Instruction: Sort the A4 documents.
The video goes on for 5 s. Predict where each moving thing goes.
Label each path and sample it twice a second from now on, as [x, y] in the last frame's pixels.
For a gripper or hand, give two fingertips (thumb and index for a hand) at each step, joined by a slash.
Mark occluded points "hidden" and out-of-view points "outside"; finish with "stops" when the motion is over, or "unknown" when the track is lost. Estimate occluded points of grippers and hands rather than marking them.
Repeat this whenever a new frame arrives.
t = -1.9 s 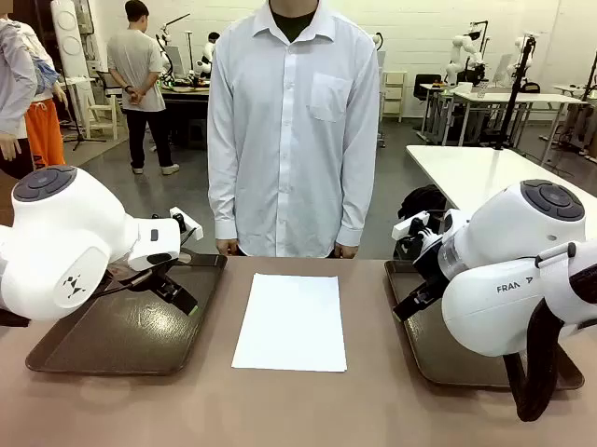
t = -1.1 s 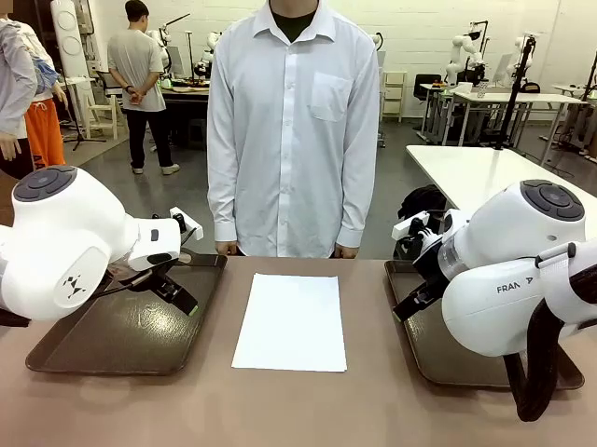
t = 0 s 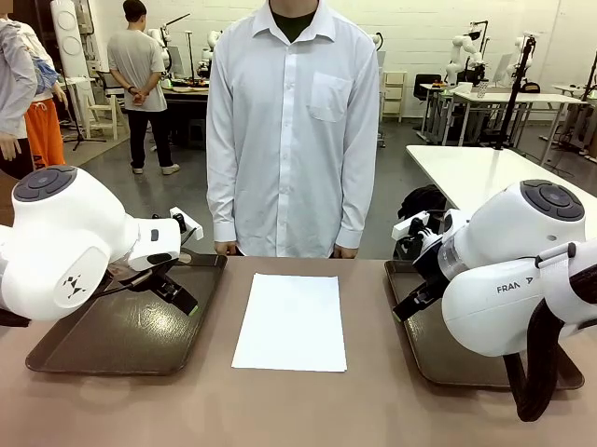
white paper sheet: [293, 320] [293, 320] [293, 320] [293, 320] [293, 320] [293, 320] [293, 320] [293, 320] [293, 320] [294, 320] [281, 310]
hand on the left: [232, 254]/[225, 259] [233, 254]/[226, 259] [233, 254]/[226, 259] [233, 254]/[226, 258] [233, 253]/[226, 258] [234, 253]/[226, 258] [234, 253]/[227, 258] [234, 253]/[227, 258] [257, 221]/[258, 234] [268, 281]/[253, 281] [248, 266]/[241, 269]
hand on the right: [336, 257]/[342, 262] [337, 257]/[343, 262] [337, 257]/[343, 262] [337, 257]/[343, 262] [337, 257]/[343, 262] [337, 257]/[344, 262] [338, 257]/[344, 262] [338, 257]/[344, 262] [326, 226]/[324, 233] [326, 256]/[336, 277] [328, 252]/[334, 271]
robot's left gripper: [193, 311]/[163, 290] [199, 295]/[171, 274] [149, 261]/[120, 241] [137, 244]/[110, 228] [141, 236]/[114, 219] [160, 248]/[133, 230] stops
robot's right gripper: [429, 296]/[397, 316] [437, 286]/[407, 304] [509, 248]/[479, 261] [537, 232]/[508, 242] [538, 234]/[512, 242] stops

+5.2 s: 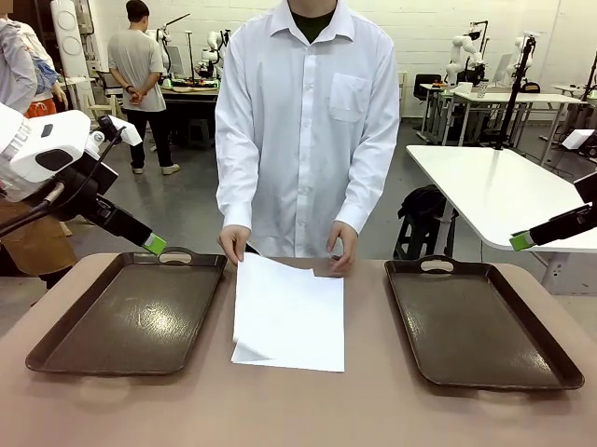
white paper sheet: [276, 306] [285, 249] [282, 246] [279, 243] [292, 235] [285, 233] [298, 232] [296, 226] [300, 224] stops
hand on the left: [241, 260]/[236, 264] [251, 227]/[241, 230] [250, 228]/[241, 231] [249, 228]/[240, 231] [258, 222]/[248, 225] [255, 216]/[246, 222] [176, 233]/[155, 237] [180, 232]/[159, 241] [185, 230]/[164, 246] [189, 231]/[166, 250] [191, 231]/[168, 250]
hand on the right: [329, 250]/[333, 268] [319, 221]/[329, 232] [318, 221]/[328, 230] [316, 221]/[327, 228] [322, 219]/[334, 224] [319, 217]/[331, 222] [325, 211]/[337, 217] [324, 209]/[337, 214] [328, 209]/[340, 214] stops
robot's left gripper: [161, 249]/[134, 232] [161, 249]/[134, 232] [161, 249]/[134, 232] [161, 249]/[134, 232] [161, 249]/[134, 232] [161, 249]/[134, 232] [161, 249]/[134, 232] [161, 249]/[134, 232] [161, 249]/[134, 232] [162, 240]/[131, 239] [189, 203]/[166, 221]

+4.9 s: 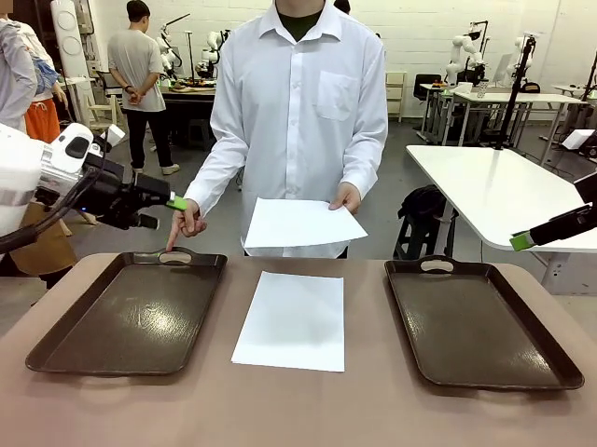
white paper sheet: [301, 223] [302, 222] [302, 222] [303, 221] [305, 221] [308, 221] [309, 221] [308, 221] [308, 224] [305, 239] [303, 244]
hand on the right: [330, 208]/[342, 213] [331, 208]/[343, 213] [330, 208]/[343, 213] [331, 208]/[344, 213] [333, 207]/[346, 213] [334, 207]/[347, 212] [335, 208]/[348, 213] [336, 208]/[348, 213] [336, 208]/[349, 213] [340, 207]/[352, 217] [345, 210]/[352, 222]
robot's left gripper: [185, 208]/[160, 225] [208, 210]/[190, 231] [236, 203]/[225, 229] [251, 200]/[245, 234] [271, 200]/[267, 234] [282, 204]/[279, 229] [283, 210]/[282, 220] [282, 214]/[282, 215] stops

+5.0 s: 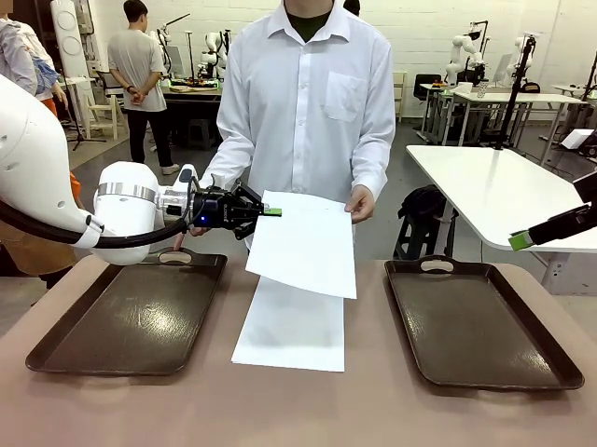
white paper sheet: [303, 244] [290, 253] [269, 252] [237, 260] [213, 270] [187, 276] [162, 287] [144, 300] [143, 305] [146, 305] [146, 309]
hand on the left: [198, 231]/[176, 250] [198, 231]/[176, 250] [199, 231]/[177, 251] [199, 231]/[177, 251] [199, 230]/[177, 250] [199, 229]/[177, 248] [199, 229]/[177, 247] [208, 233]/[190, 245] [227, 240]/[219, 243] [244, 246]/[240, 248] [246, 251]/[241, 254]
hand on the right: [345, 210]/[352, 222] [340, 223]/[339, 228] [343, 257]/[350, 262] stops
robot's left gripper: [282, 215]/[282, 216] [284, 218]/[284, 219] [260, 210]/[260, 211] [232, 222]/[232, 223] [204, 226]/[204, 226] [182, 234]/[182, 234] [155, 245]/[155, 245] [141, 263]/[141, 263] [130, 272]/[129, 273] [134, 279]/[134, 279] [133, 284]/[133, 284]

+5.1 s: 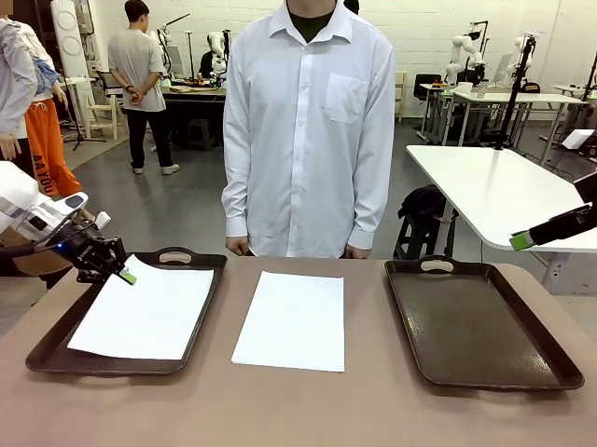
white paper sheet: [146, 309] [145, 306] [142, 306] [130, 305] [131, 305] [139, 307] [154, 310] stops
robot's left gripper: [133, 284]/[133, 284] [138, 277]/[132, 282] [141, 269]/[122, 287] [134, 266]/[105, 287] [141, 270]/[108, 287] [138, 272]/[100, 280] [144, 255]/[106, 262] [139, 258]/[100, 265] [139, 258]/[100, 265] [139, 258]/[100, 265] [143, 257]/[104, 260]

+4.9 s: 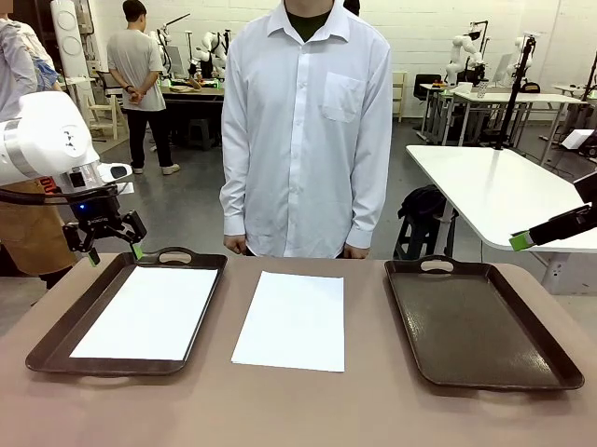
hand on the left: [243, 250]/[239, 254] [243, 251]/[238, 255] [243, 250]/[239, 254] [243, 250]/[239, 253] [243, 250]/[239, 253] [243, 246]/[239, 249] [248, 224]/[242, 228] [257, 208]/[250, 214] [267, 260]/[256, 263] [269, 271]/[256, 273] [262, 272]/[252, 273]
hand on the right: [345, 255]/[352, 261] [345, 256]/[352, 261] [344, 255]/[351, 261] [344, 255]/[351, 261] [344, 255]/[351, 261] [342, 251]/[348, 256] [331, 229]/[335, 234] [327, 220]/[333, 225] [332, 262]/[342, 266] [329, 263]/[337, 266] [328, 261]/[335, 265]
robot's left gripper: [139, 258]/[100, 264] [173, 227]/[139, 217] [168, 206]/[132, 195] [152, 204]/[122, 197] [148, 207]/[127, 196] [152, 209]/[129, 199] [165, 217]/[142, 205] stops

